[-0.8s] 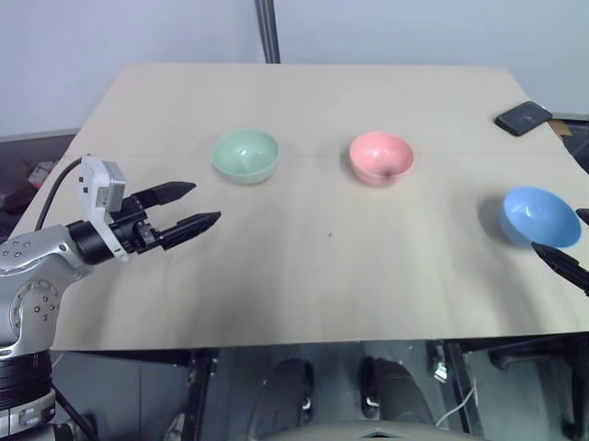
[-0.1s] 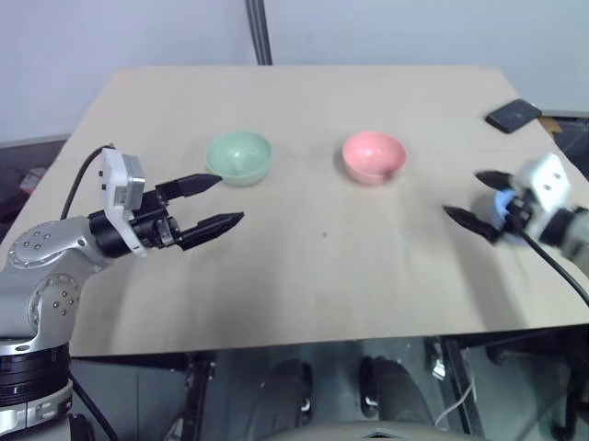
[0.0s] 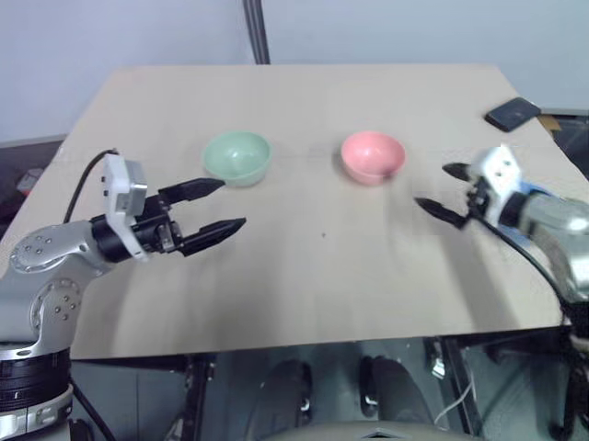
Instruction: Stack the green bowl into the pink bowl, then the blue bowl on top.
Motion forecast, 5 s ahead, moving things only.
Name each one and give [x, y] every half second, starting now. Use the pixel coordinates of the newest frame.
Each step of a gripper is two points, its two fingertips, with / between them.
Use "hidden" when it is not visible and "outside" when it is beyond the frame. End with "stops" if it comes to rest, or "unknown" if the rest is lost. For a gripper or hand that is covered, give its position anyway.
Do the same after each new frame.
pink bowl: [375, 158] [383, 156] [356, 214] [348, 228] [354, 235] [355, 237] [352, 227] [352, 231] [354, 238] stops
green bowl: [239, 157] [239, 157] [239, 157] [239, 157] [239, 157] [262, 153] [330, 200] [347, 220] [350, 230] [352, 233] [354, 235]
blue bowl: [537, 217] [537, 217] [537, 217] [537, 217] [537, 217] [537, 217] [537, 217] [537, 217] [537, 217] [485, 184] [379, 191]
left gripper: [225, 182]/[247, 220] [210, 202]/[237, 241] [218, 204]/[246, 242] [210, 180]/[244, 215] [235, 167]/[258, 192] [272, 177]/[281, 186] [348, 200]/[341, 233] [316, 168]/[322, 213] [274, 177]/[291, 220] [257, 196]/[276, 237] [250, 198]/[270, 236]
right gripper: [442, 167]/[413, 198] [379, 177]/[375, 188] [363, 235]/[361, 249] [367, 215]/[365, 256] [388, 164]/[369, 207] [400, 149]/[373, 191] [470, 167]/[432, 199] [500, 196]/[466, 213] [506, 213]/[485, 222] [469, 193]/[447, 201] [374, 211]/[353, 223]

